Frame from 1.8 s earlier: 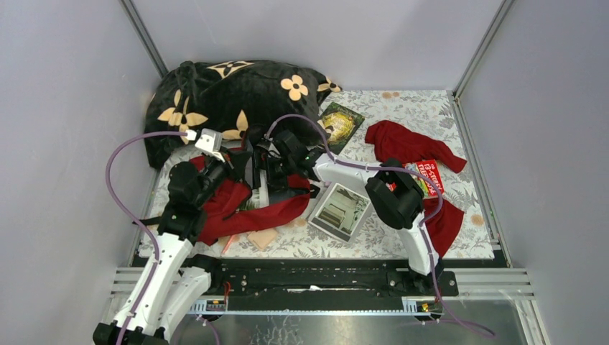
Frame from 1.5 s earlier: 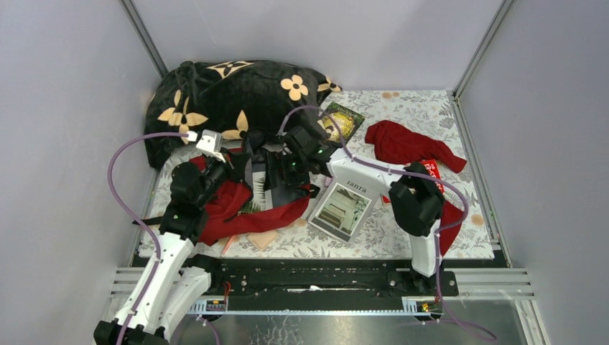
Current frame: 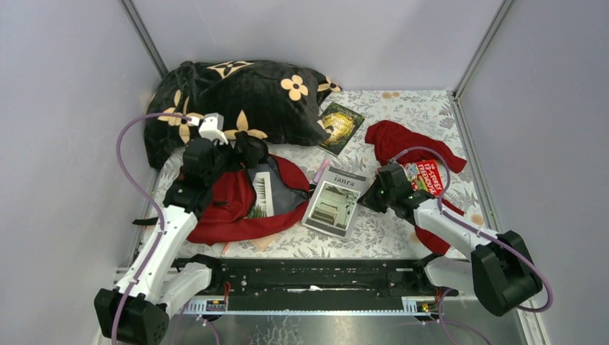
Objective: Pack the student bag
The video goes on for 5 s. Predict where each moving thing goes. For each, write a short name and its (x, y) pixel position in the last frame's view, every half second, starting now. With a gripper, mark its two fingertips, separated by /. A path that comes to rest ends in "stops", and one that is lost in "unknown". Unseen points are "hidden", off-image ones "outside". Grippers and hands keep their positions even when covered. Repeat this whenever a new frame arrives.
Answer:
grey ianra book: (335, 202) (344, 188) (347, 181) (333, 174) (316, 168) (310, 149) (297, 121) (297, 126) stops
robot's left gripper: (235, 150)/(260, 148) (294, 128)/(320, 131) (289, 151)/(306, 148) (306, 165)/(315, 159) (312, 156)/(313, 154) (301, 134)/(302, 131) (280, 113)/(281, 108) (280, 120)/(282, 114) (282, 120)/(283, 114) (286, 126)/(287, 120) (285, 127)/(289, 118)
robot's right gripper: (359, 201)/(359, 201) (364, 175)/(364, 175) (370, 174)/(370, 174) (358, 162)/(358, 162) (344, 164)/(344, 164) (355, 155)/(368, 165) (355, 157)/(356, 169) (340, 149)/(338, 160) (328, 132)/(324, 145) (318, 125)/(314, 138) (310, 134)/(309, 137)

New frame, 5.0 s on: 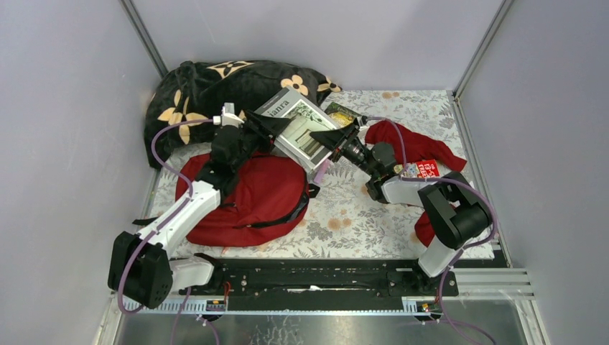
grey ianra book: (298, 129) (374, 131) (390, 154) (371, 151) (337, 161) (294, 180) (263, 184) (249, 186) stops
robot's left gripper: (285, 129)/(290, 118) (285, 139)/(312, 130) (290, 179)/(313, 184) (278, 164)/(278, 164) (245, 144)/(245, 144) (257, 152)/(257, 152) (249, 141)/(249, 141) (242, 135)/(242, 135) (243, 134)/(243, 134) (247, 134)/(247, 134) (250, 136)/(250, 136)
robot's right gripper: (310, 134)/(309, 136) (380, 136)/(382, 139) (393, 157)/(396, 160) (381, 154)/(383, 158) (330, 175)/(332, 176) (301, 178)/(303, 180) (255, 179)/(258, 181) (257, 179)/(276, 183) (269, 179)/(289, 179) (247, 180)/(256, 180) (278, 175)/(290, 177)

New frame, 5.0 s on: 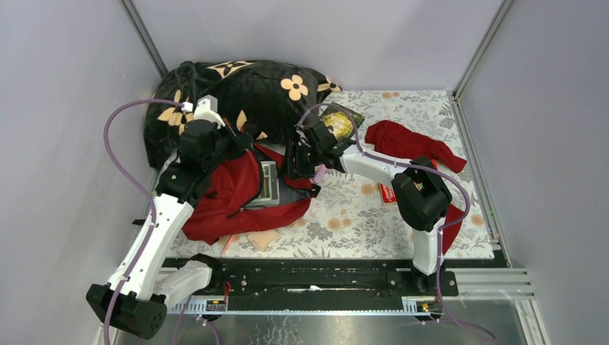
green and gold book: (337, 128) (337, 128) (337, 128) (337, 128) (337, 128) (337, 128) (337, 128) (337, 128) (339, 128) (346, 133) (351, 137)
robot's left gripper: (250, 136)/(250, 136) (252, 130)/(252, 130) (257, 130)/(257, 130) (254, 136)/(254, 136) (251, 128)/(278, 125) (326, 112)/(350, 112) (320, 119)/(342, 119) (310, 119)/(332, 120) (308, 115)/(329, 117) (319, 126)/(339, 130) (327, 132)/(346, 135)
robot's right gripper: (278, 176)/(289, 178) (270, 184)/(278, 186) (242, 187)/(249, 188) (261, 173)/(278, 176) (330, 137)/(347, 146) (359, 142)/(373, 152) (362, 156)/(376, 166) (353, 156)/(369, 168) (349, 146)/(363, 158) (352, 140)/(367, 152) (357, 139)/(370, 148)

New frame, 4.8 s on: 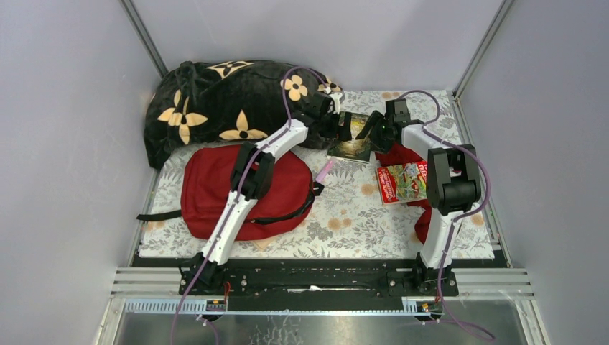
green and gold book: (351, 137) (351, 137) (350, 137) (349, 133) (347, 131) (346, 130) (349, 117) (355, 94) (348, 91) (336, 95) (325, 99)
robot's left gripper: (327, 132)/(346, 135) (326, 132)/(345, 135) (326, 133)/(345, 135) (325, 132)/(344, 134) (323, 132)/(341, 133) (322, 131)/(341, 131) (321, 130)/(340, 130) (308, 86)/(329, 83) (308, 108)/(322, 99) (321, 98)/(324, 92) (314, 98)/(315, 97)
robot's right gripper: (357, 138)/(371, 148) (359, 138)/(373, 147) (358, 142)/(371, 149) (355, 132)/(365, 140) (360, 134)/(360, 135) (354, 129)/(357, 133) (355, 131)/(355, 131) (365, 104)/(365, 104) (367, 94)/(367, 94) (355, 105)/(355, 105) (366, 101)/(376, 116)

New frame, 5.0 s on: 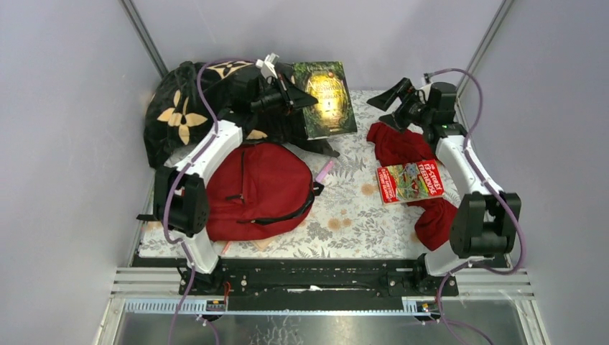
green and gold book: (324, 99) (312, 92) (310, 92) (308, 96) (314, 116) (311, 141) (311, 143) (337, 145) (400, 147) (399, 158) (394, 158)
robot's left gripper: (314, 97)/(315, 96) (303, 92)/(304, 91) (302, 93)/(303, 92) (289, 96)/(297, 85) (282, 109)/(288, 98) (289, 117)/(289, 116) (287, 123)/(287, 122) (285, 132)/(295, 125) (303, 183)/(327, 187) (291, 182)/(305, 186) (295, 171)/(295, 171)
robot's right gripper: (368, 101)/(379, 117) (342, 139)/(348, 153) (325, 116)/(325, 125) (318, 103)/(317, 104) (335, 122)/(335, 123) (335, 137)/(333, 143) (335, 138)/(332, 146) (345, 140)/(345, 141) (408, 148)/(410, 150) (405, 154)/(407, 155) (400, 154)/(403, 155)

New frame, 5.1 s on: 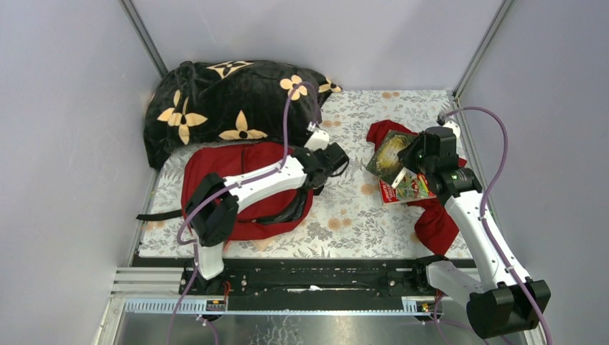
green and gold book: (393, 158) (355, 157) (302, 174) (278, 176) (249, 174) (240, 169) (241, 170) (238, 172) hidden hidden hidden
white palm-leaf book: hidden (259, 196) (258, 192) hidden (257, 186) (257, 183) (257, 183) (258, 185) (259, 188) hidden hidden
robot's left gripper: (293, 169)/(293, 169) (260, 144)/(260, 144) (258, 140)/(258, 140) (254, 133)/(254, 133) (257, 129)/(257, 129) (249, 123)/(249, 123) (252, 123)/(252, 123) (256, 127)/(256, 127) (271, 145)/(278, 144) (290, 147)/(316, 152) (295, 150)/(321, 157)
robot's right gripper: (400, 153)/(402, 155) (361, 150)/(362, 151) (310, 169)/(311, 170) (292, 163)/(293, 164) (251, 170)/(253, 171) (244, 171)/(264, 171) (262, 176)/(274, 175) (250, 174)/(264, 173) (373, 144)/(397, 156) (410, 181)/(428, 202) (395, 186)/(403, 203)

